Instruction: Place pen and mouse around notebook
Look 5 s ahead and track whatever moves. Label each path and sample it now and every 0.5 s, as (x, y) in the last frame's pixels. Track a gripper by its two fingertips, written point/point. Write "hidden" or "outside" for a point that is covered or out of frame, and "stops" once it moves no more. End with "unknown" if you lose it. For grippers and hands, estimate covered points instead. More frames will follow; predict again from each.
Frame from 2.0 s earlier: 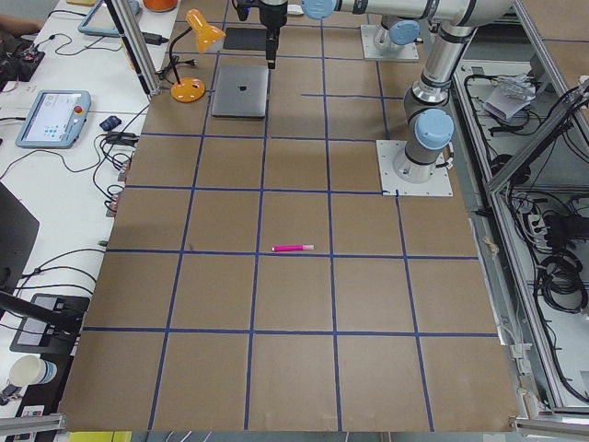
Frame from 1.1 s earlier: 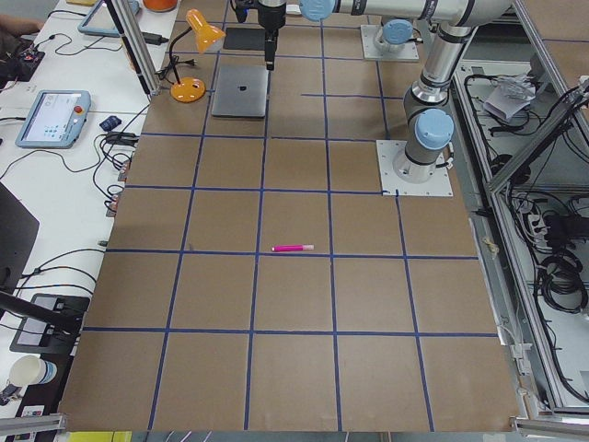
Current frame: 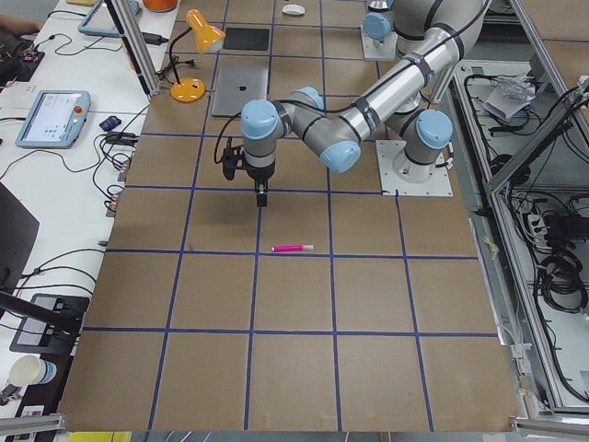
pink pen: (293, 248) (293, 248) (293, 248) (293, 248) (293, 247) (294, 231) (294, 188) (294, 146) (292, 120) (289, 104) (287, 90)
white computer mouse: (294, 10) (294, 10) (294, 10) (294, 9) (277, 4) (264, 5) (256, 18) (248, 31) (245, 36) stops
right gripper: (261, 206)/(262, 195) (271, 235)/(272, 223) (281, 261)/(281, 248) (288, 259)/(288, 246) (291, 254)/(291, 245) (294, 235)/(293, 229) (295, 192)/(293, 187) (296, 148)/(292, 144) (295, 122)/(290, 119) (292, 105)/(287, 103) (290, 91)/(284, 90)
left gripper: outside outside (293, 13)/(293, 6) (293, 12)/(293, 6) (276, 7)/(276, 3) (263, 8)/(263, 4) (254, 21)/(254, 16) (245, 34)/(246, 28) outside outside outside

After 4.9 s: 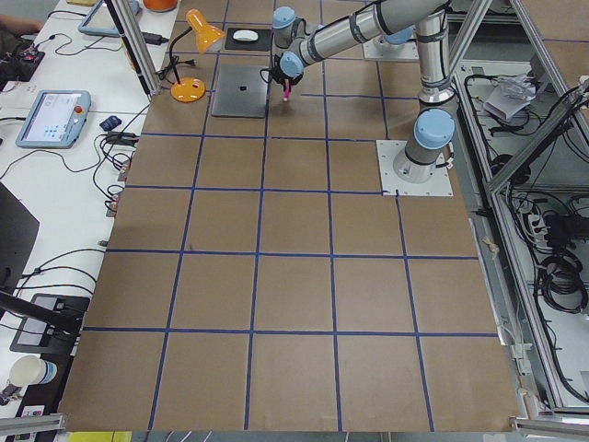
right gripper: (290, 91)/(284, 90) (293, 90)/(284, 89) (295, 90)/(284, 88) (296, 91)/(285, 88) (290, 95)/(286, 89) (285, 95)/(285, 87) (283, 89)/(283, 81) (281, 83)/(281, 75) stops

